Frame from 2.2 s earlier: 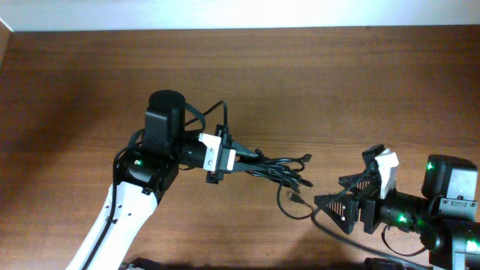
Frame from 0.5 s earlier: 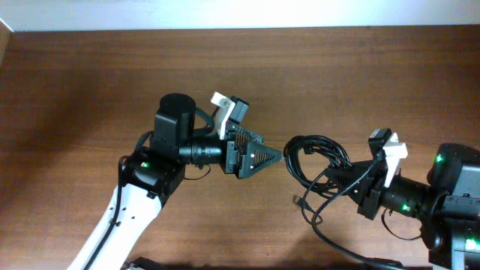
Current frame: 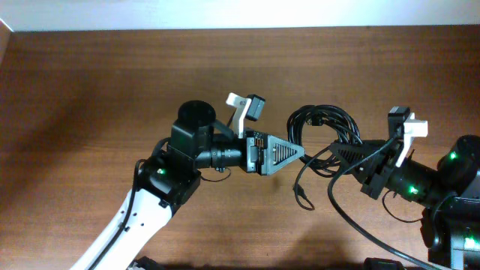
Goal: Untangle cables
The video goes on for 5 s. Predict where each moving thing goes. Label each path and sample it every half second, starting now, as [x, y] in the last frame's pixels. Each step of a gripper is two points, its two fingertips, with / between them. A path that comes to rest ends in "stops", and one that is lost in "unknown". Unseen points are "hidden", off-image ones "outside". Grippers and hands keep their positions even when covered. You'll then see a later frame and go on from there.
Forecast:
black cable bundle: [321, 144] [319, 144] [319, 145] [317, 152] [314, 158] [320, 167] [293, 146] [311, 167] [314, 173] [306, 166] [305, 160]
robot's left gripper: [283, 143]/[302, 151] [299, 140]/[311, 141] [312, 146]/[312, 146] [286, 158]/[288, 158] [286, 150]/[287, 151] [305, 155]/[306, 156] [274, 144]/[276, 144] [294, 165]/[296, 165] [301, 174]/[302, 174] [289, 168]/[290, 167] [270, 164]/[271, 163]
robot's right gripper: [333, 145]/[333, 144] [331, 145]/[331, 145] [330, 148]/[331, 147] [325, 156]/[346, 145] [326, 176]/[341, 170] [328, 178]/[331, 176] [320, 184]/[337, 172] [327, 176]/[337, 169] [333, 172]/[333, 172] [331, 177]/[331, 177] [323, 182]/[344, 175]

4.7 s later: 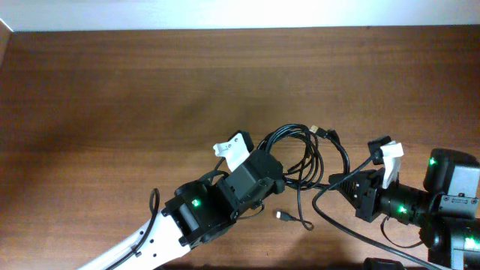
black cable bundle: [300, 159] [309, 160] [318, 161] [320, 160] [302, 157] [303, 161] [270, 148] [293, 164] [309, 175] [316, 170] [327, 177]
robot's left gripper: [278, 166]/[279, 165] [275, 160]/[276, 159] [286, 154]/[288, 154] [304, 155]/[306, 156] [278, 150]/[279, 151] [286, 157]/[288, 158] [248, 144]/[249, 145] [287, 166]/[287, 167] [295, 169]/[296, 170] [300, 163]/[301, 164] [312, 172]/[313, 173]
robot's right gripper: [330, 179]/[330, 178] [323, 182]/[344, 175] [325, 181]/[348, 175] [333, 188]/[362, 188] [325, 172]/[350, 169] [318, 162]/[335, 155] [319, 163]/[337, 155] [323, 186]/[348, 166] [330, 180]/[361, 168] [349, 174]/[389, 172] [359, 175]/[401, 177]

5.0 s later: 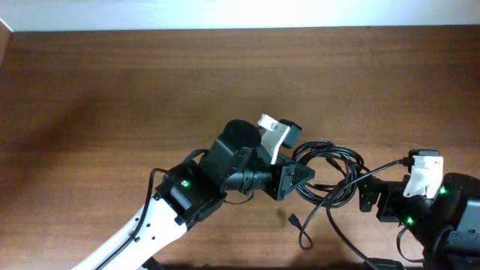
black cable bundle: [327, 177] [313, 161] [307, 173] [306, 183] [303, 185] [306, 183] [302, 176] [309, 184] [318, 186] [311, 190] [274, 187]
robot's left gripper: [312, 172]/[313, 173] [297, 151]/[298, 152] [287, 167]/[288, 168] [287, 179]/[288, 180] [285, 174]/[286, 175] [292, 180]/[293, 181] [285, 171]/[287, 171] [296, 178]/[297, 179] [317, 186]/[318, 187] [296, 188]/[297, 189] [256, 186]/[257, 187]
robot's right gripper: [359, 175]/[401, 177] [366, 179]/[409, 184] [331, 187]/[365, 172] [330, 188]/[364, 171] [335, 185]/[372, 171] [342, 180]/[380, 169] [336, 176]/[372, 163] [340, 172]/[377, 162] [340, 169]/[377, 163] [340, 175]/[377, 169] [343, 175]/[381, 170]

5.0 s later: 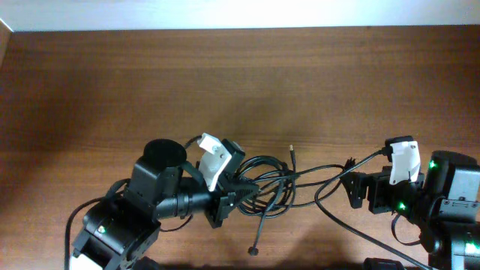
black cable bundle: [274, 187] [265, 185] [264, 182] [293, 180] [301, 196] [309, 211] [311, 214] [302, 203] [300, 206] [315, 212] [321, 197]
robot's left gripper: [256, 186]/[257, 187] [237, 176]/[239, 177] [248, 180]/[249, 182] [277, 177]/[278, 178] [294, 197]/[295, 198] [303, 212]/[304, 214] [296, 217]/[296, 218] [292, 205]/[293, 206] [286, 208]/[287, 209] [307, 216]/[307, 218] [310, 196]/[306, 247]
robot's right gripper: [343, 175]/[381, 170] [347, 176]/[387, 172] [332, 180]/[365, 175] [329, 180]/[360, 165] [344, 169]/[359, 163] [392, 158]/[413, 163] [381, 156]/[425, 170] [340, 184]/[379, 171] [318, 212]/[343, 173] [321, 211]/[326, 199] [330, 191]/[330, 190]

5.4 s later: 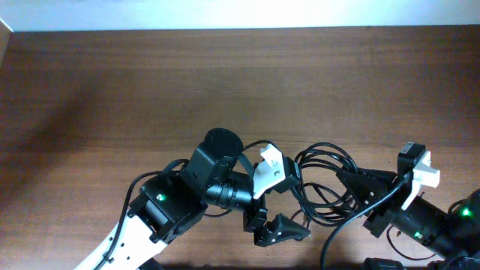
black cable bundle: [325, 185] [323, 190] [316, 195] [304, 200] [305, 205] [323, 209] [337, 209] [332, 195] [331, 182] [328, 184] [326, 188]
robot's left gripper: [301, 189]/[309, 234] [306, 191]/[310, 216] [302, 206]/[302, 208] [278, 208]/[279, 211] [292, 192]/[292, 195] [304, 208]/[304, 211] [321, 227]/[321, 230] [321, 208]/[323, 258] [277, 169]/[297, 217] [282, 169]/[300, 218] [301, 173]/[311, 227]
robot's right gripper: [341, 169]/[341, 169] [334, 178]/[334, 177] [334, 177]/[340, 168] [324, 192]/[348, 160] [316, 220]/[336, 174] [328, 185]/[362, 153] [340, 173]/[354, 160] [350, 164]/[351, 164] [353, 156]/[354, 156] [347, 160]/[347, 160] [348, 157]/[348, 157]

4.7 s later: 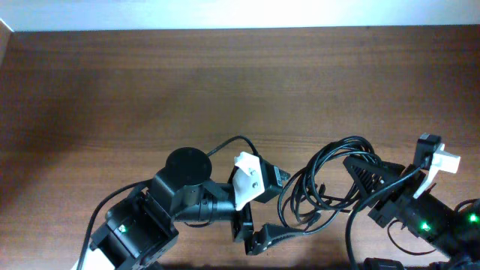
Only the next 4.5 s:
black cable bundle: [326, 184] [326, 190] [315, 183] [304, 176] [300, 180] [301, 191] [301, 202] [308, 201] [317, 198] [314, 194]
robot's left gripper: [289, 177]/[302, 230] [310, 165]/[320, 222] [328, 183]/[330, 198] [307, 170]/[307, 171] [301, 191]/[301, 193] [294, 192]/[294, 194] [297, 202]/[297, 204] [316, 226]/[316, 228] [312, 177]/[316, 229] [257, 161]/[279, 206]
robot's right gripper: [347, 158]/[348, 158] [345, 161]/[346, 161] [345, 163]/[345, 163] [330, 177]/[353, 159] [351, 160]/[387, 159] [343, 163]/[380, 149] [322, 197]/[348, 157] [325, 193]/[344, 163] [338, 173]/[338, 172] [344, 161]/[345, 160]

